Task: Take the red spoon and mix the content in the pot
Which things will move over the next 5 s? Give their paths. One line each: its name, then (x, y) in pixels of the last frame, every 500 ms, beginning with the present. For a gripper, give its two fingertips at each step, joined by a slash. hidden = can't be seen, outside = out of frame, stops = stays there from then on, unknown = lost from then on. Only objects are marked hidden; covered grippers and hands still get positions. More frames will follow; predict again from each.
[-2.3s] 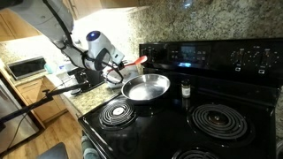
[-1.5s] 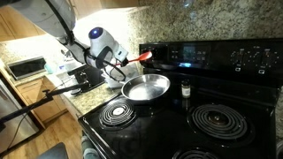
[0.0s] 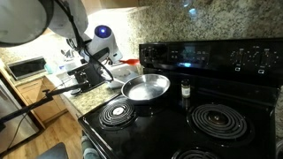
red spoon: (125, 62) (123, 63) (125, 63) (129, 63) (131, 63) (133, 62) (134, 62) (134, 62) (134, 61) (134, 62) (136, 66)
gripper: (114, 61)/(114, 60) (111, 61)/(111, 59) (111, 59)/(112, 58) (116, 59)/(117, 57) (116, 60)/(117, 58) (119, 57)/(120, 55) (124, 56)/(125, 55) (124, 54)/(126, 52) (125, 51)/(127, 49) (123, 54)/(125, 53) (128, 57)/(130, 55)

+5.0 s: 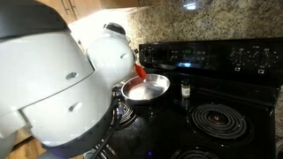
red spoon: (136, 66) (141, 70) (148, 72) (152, 75) (149, 80) (143, 84) (133, 81) (126, 77) (122, 73) (122, 72) (127, 68)
gripper: (128, 57)/(130, 55) (135, 61)/(136, 60) (142, 62)/(143, 61) (145, 65)/(147, 64) (143, 72)/(145, 70) (135, 75)/(137, 74) (126, 74)/(127, 73) (120, 70)/(122, 70) (117, 67)/(118, 66) (115, 66)/(117, 65) (118, 57)/(120, 56)

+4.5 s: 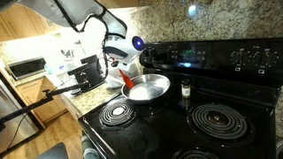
red spoon: (121, 72) (127, 69) (132, 65) (138, 64) (144, 68) (151, 71) (155, 74) (154, 77) (151, 79) (144, 75) (142, 71)
gripper: (115, 66)/(117, 65) (118, 58)/(120, 57) (123, 54)/(125, 53) (130, 56)/(132, 55) (136, 60)/(138, 59) (145, 61)/(147, 60) (149, 64)/(151, 63) (148, 68)/(150, 67) (145, 72)/(147, 71) (136, 68)/(138, 67) (135, 62)/(137, 62)

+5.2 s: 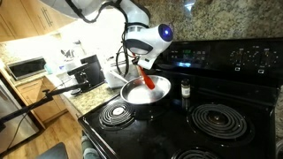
red spoon: (142, 72) (141, 80) (135, 82) (129, 82) (128, 79) (127, 75) (133, 69) (141, 67) (149, 67) (151, 72) (150, 73)
gripper: (136, 64)/(138, 64) (135, 72)/(137, 71) (131, 77)/(133, 76) (122, 77)/(124, 77) (119, 75)/(121, 74) (120, 71)/(121, 70) (126, 63)/(128, 61) (135, 57)/(136, 56) (143, 61)/(145, 60) (145, 65)/(147, 64) (141, 67)/(143, 66)

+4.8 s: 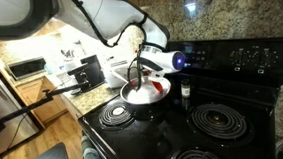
red spoon: (150, 75) (151, 69) (153, 64) (156, 63) (161, 63) (172, 61) (183, 62) (195, 72) (205, 87) (206, 99) (212, 107)
gripper: (143, 68)/(145, 67) (138, 62)/(140, 61) (142, 54)/(144, 53) (146, 53)/(147, 51) (151, 55)/(153, 53) (163, 57)/(164, 55) (174, 59)/(176, 56) (185, 69)/(187, 67) (193, 84)/(195, 82) (194, 95)/(196, 93) (196, 102)/(198, 99)

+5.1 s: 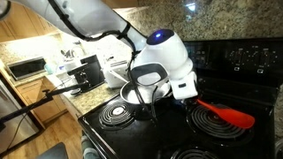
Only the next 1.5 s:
red spoon: (214, 109) (210, 115) (202, 119) (195, 127)
gripper: (197, 104)/(199, 101) (192, 108)/(194, 106) (184, 114)/(186, 112) (175, 117)/(177, 115)

